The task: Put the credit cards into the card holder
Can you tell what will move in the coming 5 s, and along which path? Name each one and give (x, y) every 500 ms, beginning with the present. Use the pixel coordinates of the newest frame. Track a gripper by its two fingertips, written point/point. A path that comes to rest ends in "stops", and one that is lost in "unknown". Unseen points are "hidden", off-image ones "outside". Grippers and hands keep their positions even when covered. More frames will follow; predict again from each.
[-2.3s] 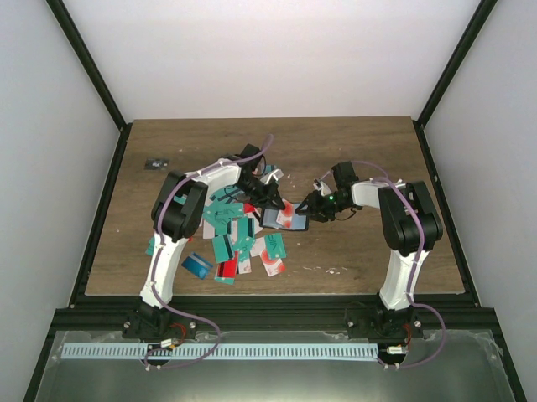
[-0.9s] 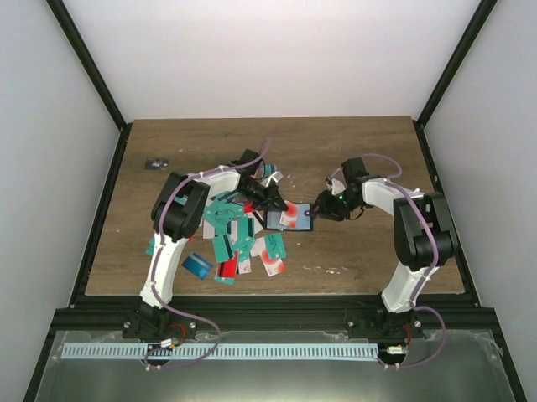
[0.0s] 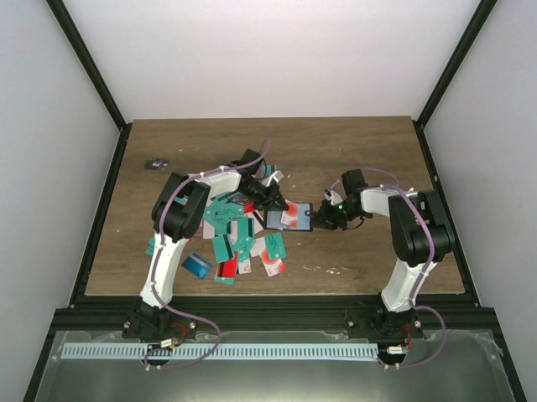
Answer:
robot's left gripper: (287, 209)/(287, 209) (290, 208)/(290, 208) (292, 211)/(295, 209) (287, 211)/(297, 210) (281, 212)/(293, 211) (284, 213)/(296, 212) (285, 213)/(299, 212) (276, 202)/(297, 201) (244, 200)/(264, 199) (240, 202)/(259, 201) (242, 202)/(260, 201)
robot's right gripper: (310, 224)/(312, 225) (310, 224)/(311, 225) (310, 224)/(311, 224) (310, 223)/(311, 224) (310, 221)/(311, 222) (306, 220)/(307, 221) (306, 220)/(306, 220) (309, 216)/(314, 218) (302, 205)/(319, 206) (289, 209)/(308, 205) (293, 213)/(310, 209)

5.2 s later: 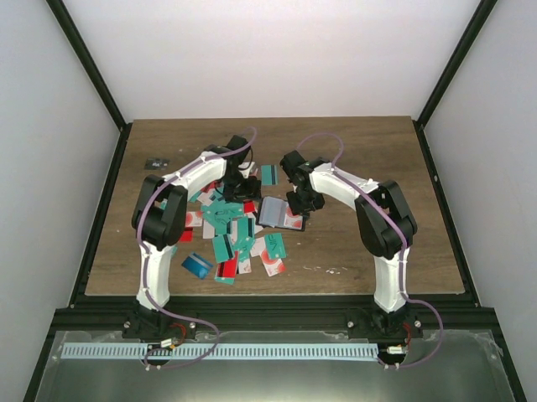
robot's left gripper: (242, 202)/(260, 200) (243, 202)/(261, 200) (247, 204)/(264, 202) (252, 203)/(268, 202) (258, 207)/(273, 205) (264, 209)/(277, 205) (272, 205)/(283, 200) (282, 209)/(291, 205) (288, 218)/(293, 216) (287, 218)/(288, 218) (287, 218)/(288, 218)
robot's right gripper: (296, 212)/(310, 208) (294, 213)/(310, 208) (299, 214)/(310, 210) (309, 214)/(311, 213) (309, 218)/(311, 217) (308, 218)/(310, 218) (306, 218)/(308, 217) (306, 217)/(307, 217) (305, 216)/(307, 216) (306, 216)/(307, 216) (300, 213)/(301, 213)

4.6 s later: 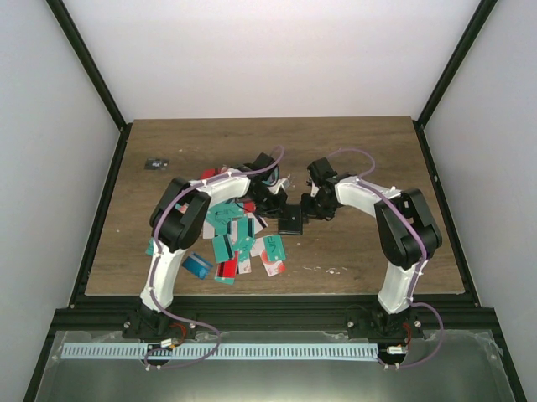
robot's left gripper: (287, 218)/(288, 218) (287, 218)/(288, 218) (288, 218)/(288, 218) (286, 220)/(290, 219) (292, 223)/(297, 222) (293, 222)/(300, 220) (298, 219)/(300, 219) (296, 217)/(297, 217) (290, 216)/(291, 216) stops
robot's right gripper: (305, 215)/(306, 216) (298, 213)/(300, 213) (288, 210)/(297, 213) (287, 209)/(294, 212) (288, 209)/(294, 212) (290, 209)/(296, 212) (291, 209)/(296, 211) (292, 209)/(296, 211) (293, 209)/(296, 210) (293, 208)/(297, 210) (299, 204)/(304, 206)

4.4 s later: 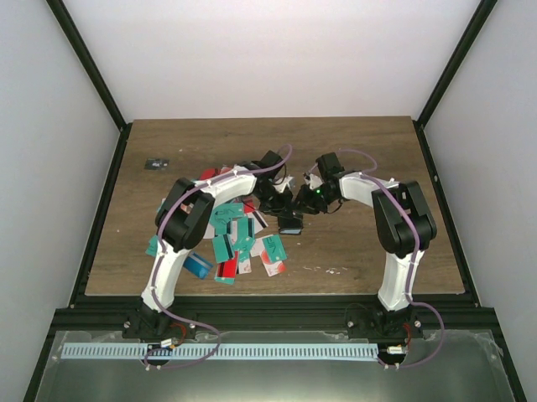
robot's left gripper: (290, 217)/(291, 217) (291, 218)/(292, 218) (291, 219)/(291, 219) (291, 219)/(291, 219) (284, 216)/(291, 214) (275, 208)/(279, 208) stops

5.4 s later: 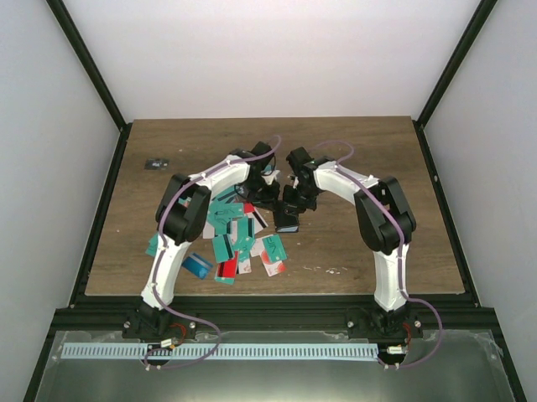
robot's left gripper: (275, 211)/(278, 210) (275, 211)/(278, 210) (275, 210)/(278, 210) (280, 213)/(283, 213) (282, 212)/(284, 212) (282, 212)/(285, 211) (284, 210)/(287, 210) (285, 213)/(288, 212) (285, 213)/(289, 213) (287, 217)/(291, 217) (288, 219)/(293, 219)

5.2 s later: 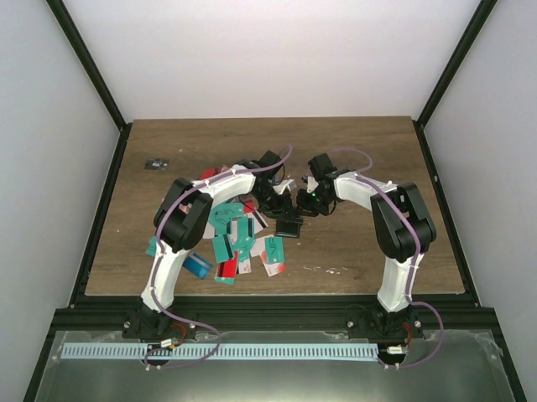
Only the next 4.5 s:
robot's right gripper: (297, 213)/(298, 213) (297, 213)/(298, 214) (297, 213)/(298, 214) (298, 213)/(298, 214) (297, 213)/(298, 214) (297, 214)/(298, 214) (298, 214)/(299, 214) (301, 217)/(301, 217) (305, 216)/(305, 217) (323, 210)/(326, 211)

